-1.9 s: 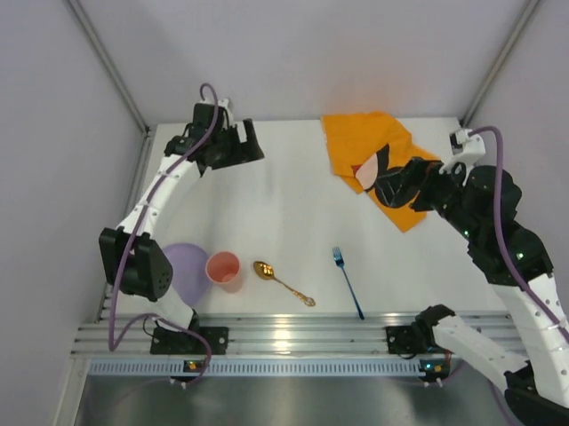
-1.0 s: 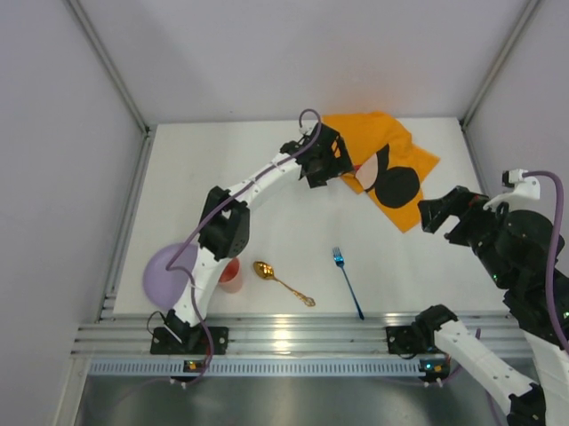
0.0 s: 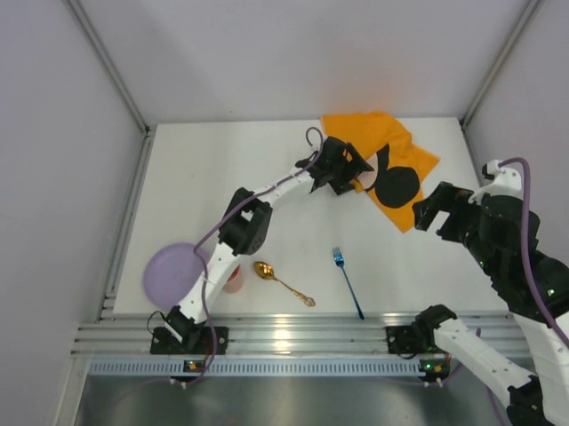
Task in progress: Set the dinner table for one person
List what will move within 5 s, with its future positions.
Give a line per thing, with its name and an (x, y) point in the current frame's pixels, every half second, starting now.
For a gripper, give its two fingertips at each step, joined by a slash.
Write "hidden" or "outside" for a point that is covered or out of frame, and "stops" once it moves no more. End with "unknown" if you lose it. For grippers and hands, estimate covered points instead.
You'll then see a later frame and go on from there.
orange Mickey Mouse placemat: (378, 165) (378, 165) (378, 165) (378, 165) (378, 167) (350, 182) (347, 185) (343, 184) (327, 180) (303, 186) (303, 193)
robot's left gripper: (354, 187)/(372, 170) (357, 186)/(366, 178) (352, 193)/(359, 187) (360, 191)/(362, 189) (357, 192)/(357, 192) (310, 193)/(310, 193) (308, 204)/(308, 204) (304, 207)/(304, 207) (242, 197)/(242, 197) (216, 214)/(217, 214) (201, 225)/(230, 214)
robot's right gripper: (417, 203)/(454, 211) (415, 205)/(454, 210) (412, 210)/(451, 214) (413, 211)/(452, 215) (409, 212)/(448, 215) (373, 237)/(405, 242) (349, 257)/(374, 271) (351, 240)/(357, 245) (409, 215)/(409, 215) (388, 202)/(403, 209) (378, 148)/(402, 158)

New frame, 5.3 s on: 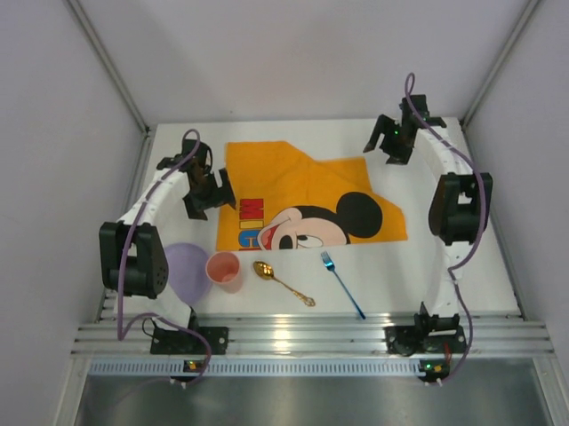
orange Mickey Mouse placemat: (305, 198) (305, 198) (305, 198) (313, 194) (324, 189) (325, 190) (325, 190) (325, 190) (323, 191) stops
robot's left gripper: (208, 218)/(234, 208) (209, 222)/(235, 212) (210, 225)/(235, 215) (212, 227)/(233, 218) (214, 233)/(234, 225) (210, 229)/(235, 219) (226, 221)/(251, 214) (232, 230)/(254, 224) (235, 227)/(244, 226) (243, 227)/(243, 227) (240, 230)/(240, 230)
robot's right gripper: (364, 152)/(385, 162) (356, 160)/(374, 170) (347, 165)/(354, 169) (361, 164)/(361, 164) (383, 117)/(401, 123) (390, 132)/(418, 142) (363, 153)/(375, 159) (352, 173)/(356, 175) (357, 169)/(360, 171) (364, 164)/(367, 165) (390, 112)/(404, 118)

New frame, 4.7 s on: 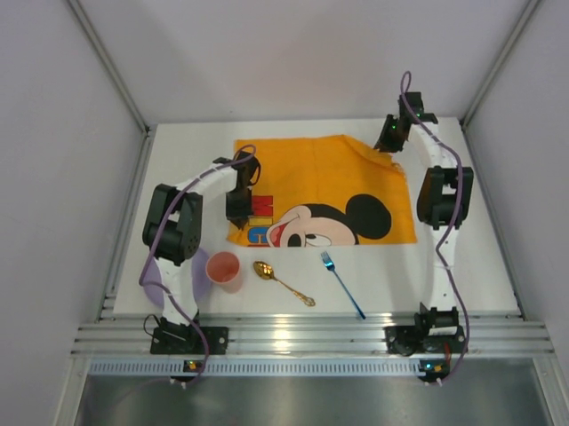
pink cup: (225, 272) (225, 272) (225, 272) (225, 272) (225, 272) (225, 272) (231, 255) (335, 121) (361, 132) (372, 141) (374, 143)
robot's left gripper: (241, 229)/(241, 229) (240, 230)/(240, 230) (223, 229)/(251, 229) (217, 207)/(247, 206) (181, 212)/(212, 205) (168, 226)/(200, 216) (169, 238)/(200, 228) (176, 236)/(207, 226) (186, 242)/(215, 232) (189, 241)/(218, 230) (181, 238)/(210, 226)
robot's right gripper: (376, 149)/(380, 150) (385, 119)/(398, 125) (360, 154)/(379, 162) (326, 176)/(352, 177) (256, 255)/(272, 237) (231, 269)/(246, 253) (238, 238)/(238, 238) (340, 113)/(340, 113) (382, 125)/(382, 125) (381, 134)/(392, 136) (371, 122)/(400, 128)

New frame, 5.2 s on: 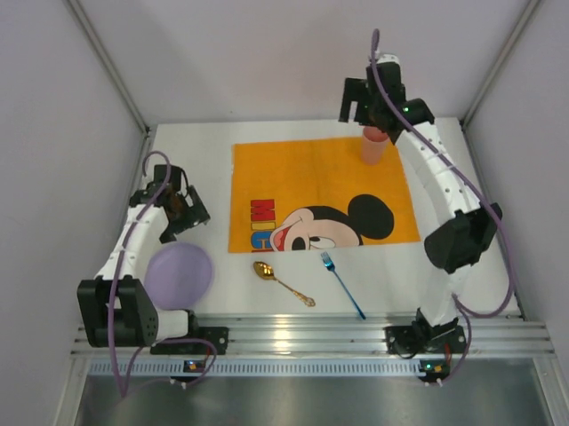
purple plate: (178, 276) (178, 276) (191, 258) (185, 243) (224, 202) (286, 192) (300, 199) (306, 204) stops
blue fork: (342, 284) (342, 284) (342, 284) (342, 284) (342, 284) (342, 284) (342, 284) (342, 284) (342, 284) (339, 286) (313, 268)
robot's left gripper: (176, 238)/(204, 223) (202, 258)/(222, 239) (222, 242)/(223, 241) (214, 227)/(214, 227) (252, 188)/(252, 188) (318, 186)/(318, 186) (335, 209)/(335, 209) (311, 190)/(338, 194) (215, 171)/(246, 164) (206, 215)/(237, 208) (199, 219)/(231, 209)
robot's right gripper: (343, 114)/(375, 117) (307, 162)/(338, 156) (324, 177)/(355, 169) (326, 178)/(358, 171) (328, 180)/(360, 175) (347, 191)/(380, 186) (355, 192)/(388, 189) (343, 222)/(373, 216) (327, 278)/(349, 269) (333, 279)/(334, 278) (322, 267)/(322, 267)

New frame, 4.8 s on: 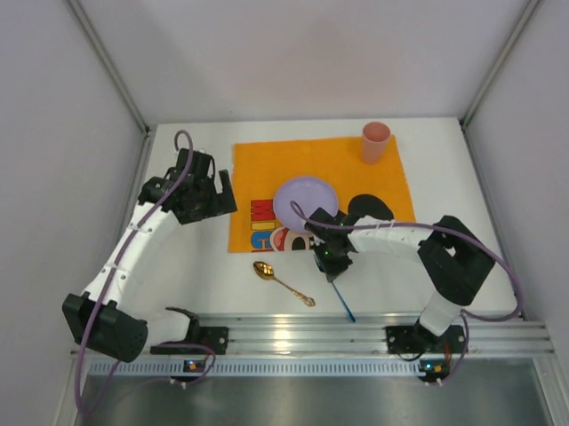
blue fork: (334, 287) (288, 246) (260, 208) (254, 193) (259, 202) stops
gold spoon: (283, 283) (283, 283) (283, 283) (283, 283) (283, 283) (283, 283) (283, 283) (283, 283) (283, 283) (286, 273) (304, 230)
robot's left gripper: (202, 218)/(233, 209) (199, 224)/(230, 214) (192, 233)/(224, 222) (189, 233)/(222, 223) (190, 233)/(223, 222) (225, 253)/(256, 243) (275, 286)/(304, 278) (280, 286)/(297, 279) (278, 281)/(282, 279) (276, 276)/(276, 276) (299, 205)/(299, 205)
robot's right gripper: (330, 278)/(330, 278) (283, 229)/(283, 229) (251, 205)/(251, 205) (249, 180)/(249, 180) (243, 194)/(267, 196) (257, 133)/(282, 135) (318, 177)/(344, 178) (340, 193)/(368, 191) (342, 202)/(371, 201) (345, 214)/(374, 212) (321, 231)/(341, 227)

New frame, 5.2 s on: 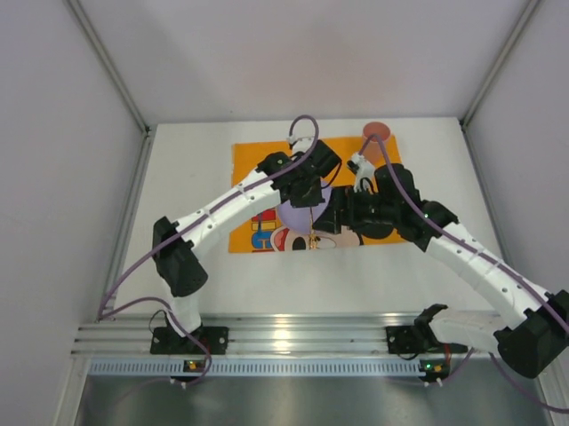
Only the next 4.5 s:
gold spoon: (311, 212) (317, 202) (314, 194) (336, 190) (384, 187) (371, 201) (366, 208) stops
robot's left gripper: (310, 202)/(310, 202) (317, 192)/(317, 192) (312, 186)/(312, 186) (287, 186)/(310, 181) (237, 197)/(263, 188) (231, 201)/(255, 192) (223, 206)/(247, 196) (217, 209)/(248, 197) (204, 201)/(236, 190) (188, 211)/(217, 198)
robot's right gripper: (313, 225)/(333, 221) (314, 217)/(328, 213) (311, 209)/(318, 208) (337, 202)/(337, 202) (378, 207)/(379, 207) (365, 215)/(365, 215) (362, 219)/(370, 220) (362, 180)/(392, 181) (384, 217)/(413, 219) (384, 228)/(413, 232)

